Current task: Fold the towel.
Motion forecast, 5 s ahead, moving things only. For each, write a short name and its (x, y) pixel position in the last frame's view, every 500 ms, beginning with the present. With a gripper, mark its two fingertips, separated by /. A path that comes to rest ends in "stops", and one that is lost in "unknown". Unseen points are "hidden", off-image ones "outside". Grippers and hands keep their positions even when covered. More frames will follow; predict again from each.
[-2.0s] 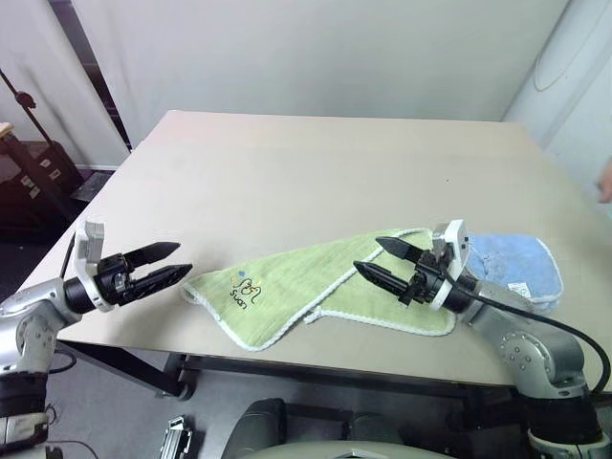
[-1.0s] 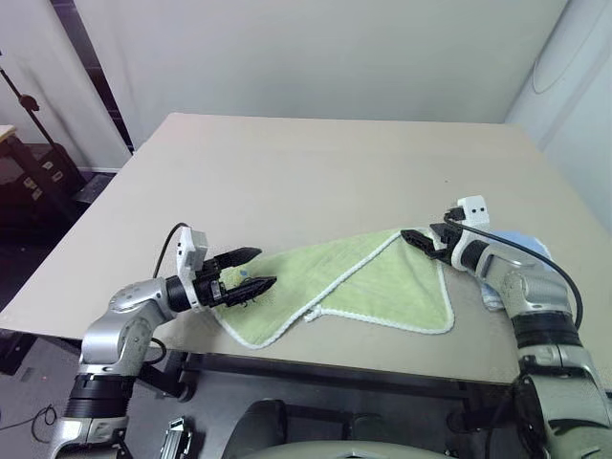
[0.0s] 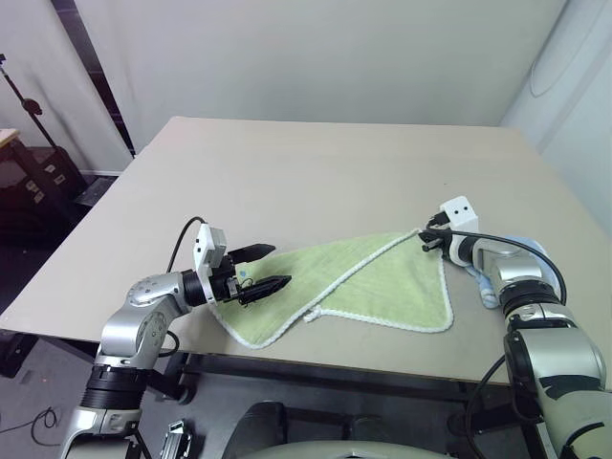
green towel: (325, 284) (344, 257) (344, 239) (342, 240) (337, 241) (333, 242) stops
left gripper: (276, 248)/(292, 277) (282, 261)/(294, 294) (300, 278)/(307, 313) (304, 273)/(311, 307) (298, 269)/(308, 302) (292, 265)/(304, 297) (299, 260)/(308, 294) (302, 236)/(312, 268) (294, 240)/(302, 272) (288, 250)/(293, 284) (285, 271)/(286, 308)
right gripper: (422, 231)/(419, 234) (425, 169)/(422, 172) (425, 143)/(422, 146) (427, 148)/(424, 151) (426, 151)/(423, 154) (425, 155)/(422, 158) (428, 156)/(426, 159) (427, 156)/(424, 159) stops

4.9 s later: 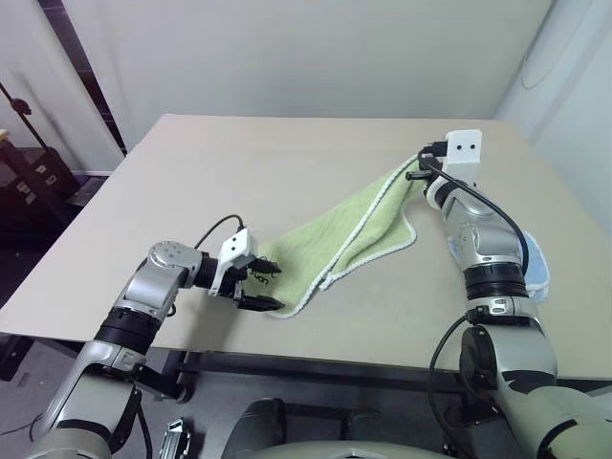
green towel: (329, 243) (329, 243) (328, 245) (328, 245) (328, 246) (329, 242) (330, 233) (346, 231) (342, 234) stops
left gripper: (282, 271)/(285, 305) (297, 273)/(293, 318) (291, 296)/(288, 338) (284, 303)/(283, 333) (278, 311)/(277, 328) (278, 286)/(278, 289) (290, 209)/(290, 212) (208, 183)/(208, 186) (263, 227)/(263, 229) (301, 273)/(307, 303) (296, 274)/(300, 291)

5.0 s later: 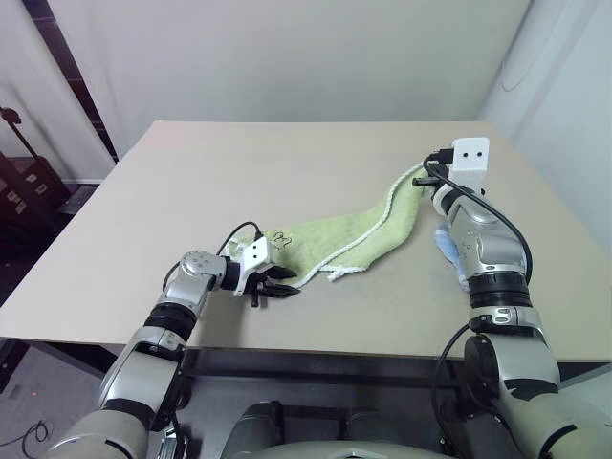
green towel: (342, 235) (341, 235) (318, 218) (329, 132) (322, 186) (316, 241) (310, 287) (310, 273) (308, 264) stops
left gripper: (296, 274)/(300, 291) (291, 277)/(293, 282) (238, 164)/(237, 167) (216, 78)/(217, 82) (203, 154)/(204, 157) (191, 229)/(191, 233) (178, 289)/(178, 292) (184, 245)/(184, 248) (203, 234)/(203, 236) (194, 223)/(212, 230) (192, 205)/(214, 216)
right gripper: (429, 163)/(427, 165) (428, 161)/(426, 164) (428, 162)/(426, 164) (461, 82)/(458, 86) (453, 167)/(451, 171) (446, 252)/(444, 257) (441, 327)/(439, 332) (429, 266)/(426, 269) (408, 239)/(405, 242) (406, 233)/(401, 235) (419, 219)/(411, 222)

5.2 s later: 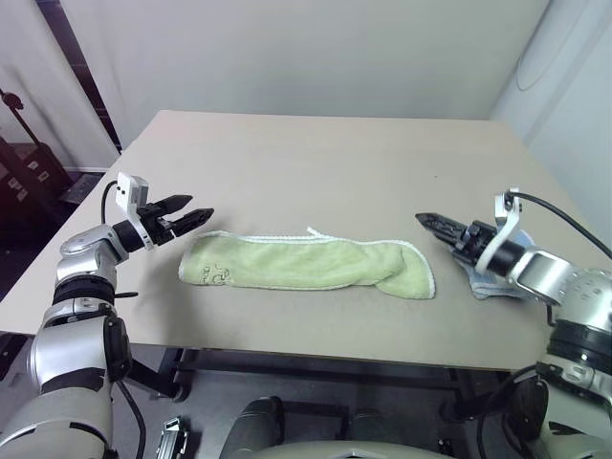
green towel: (308, 264) (308, 264) (310, 262) (315, 261) (328, 261) (326, 259) (290, 259) (289, 261) (288, 261) (285, 260) (281, 260)
left gripper: (192, 197)/(214, 209) (223, 211)/(239, 227) (227, 213)/(243, 228) (227, 214)/(244, 229) (223, 215)/(240, 230) (223, 213)/(242, 228) (227, 213)/(245, 229) (249, 199)/(263, 215) (276, 192)/(286, 207) (297, 231)/(303, 240) (294, 257)/(297, 261)
right gripper: (426, 213)/(415, 215) (384, 287)/(386, 303) (399, 280)/(405, 299) (421, 269)/(428, 286) (439, 263)/(443, 270) (413, 242)/(416, 247) (320, 261)/(323, 265) (334, 236)/(342, 235) (350, 211)/(362, 206) (347, 235)/(354, 231) (341, 251)/(348, 247)

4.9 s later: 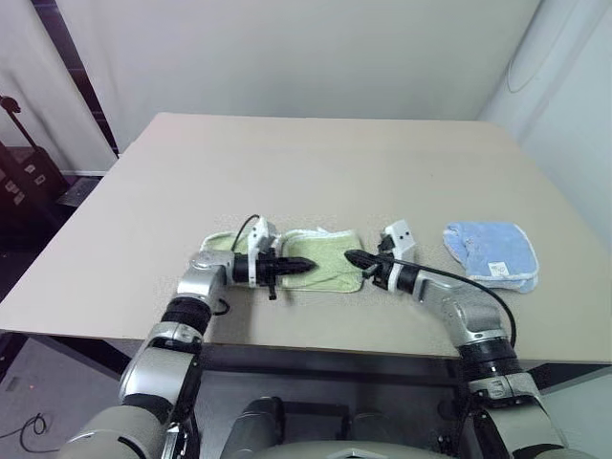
green towel: (282, 260) (278, 260) (278, 260) (284, 258) (287, 257) (290, 254) (313, 251) (326, 253) (332, 255) stops
left gripper: (315, 262)/(317, 266) (212, 237)/(218, 243) (200, 280)/(187, 295) (212, 257)/(200, 279) (219, 249)/(210, 264) (221, 232)/(217, 238) (298, 228)/(296, 231) (334, 232)/(336, 237) (339, 233)/(349, 242) (312, 221)/(319, 230) (329, 253)/(330, 256)
right gripper: (344, 253)/(348, 251) (330, 242)/(349, 229) (317, 245)/(325, 243) (326, 238)/(335, 238) (333, 236)/(341, 236) (339, 236)/(358, 233) (371, 225)/(394, 225) (386, 226)/(411, 228) (391, 228)/(418, 229) (355, 215)/(367, 211) (334, 242)/(338, 239)

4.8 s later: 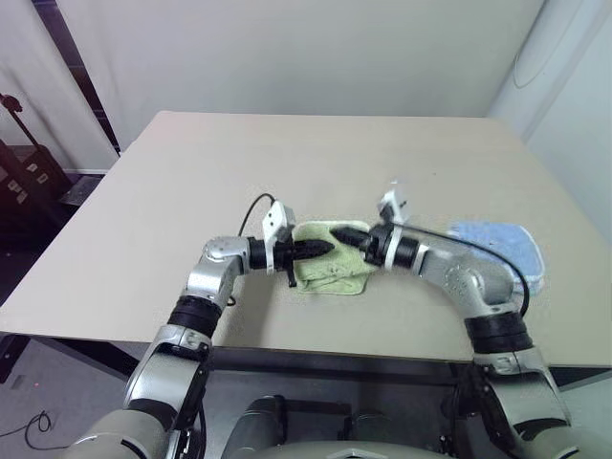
green towel: (335, 257) (334, 259) (334, 259) (334, 259) (348, 260) (321, 242) (221, 206) (107, 200) (116, 230) (120, 229) (123, 229)
left gripper: (333, 245)/(335, 248) (322, 266)/(323, 269) (316, 261)/(312, 264) (309, 255)/(301, 259) (334, 260)/(329, 263) (310, 244)/(306, 247) (214, 207)/(211, 210) (111, 202)/(110, 207) (125, 238)/(121, 253) (170, 239)/(179, 253) (215, 239)/(237, 252)
right gripper: (330, 230)/(335, 229) (339, 258)/(343, 255) (342, 245)/(350, 242) (344, 231)/(358, 229) (351, 230)/(362, 228) (356, 229)/(364, 229) (350, 228)/(357, 228) (331, 228)/(338, 227) (333, 235)/(344, 233) (344, 236)/(359, 229) (355, 237)/(373, 225)

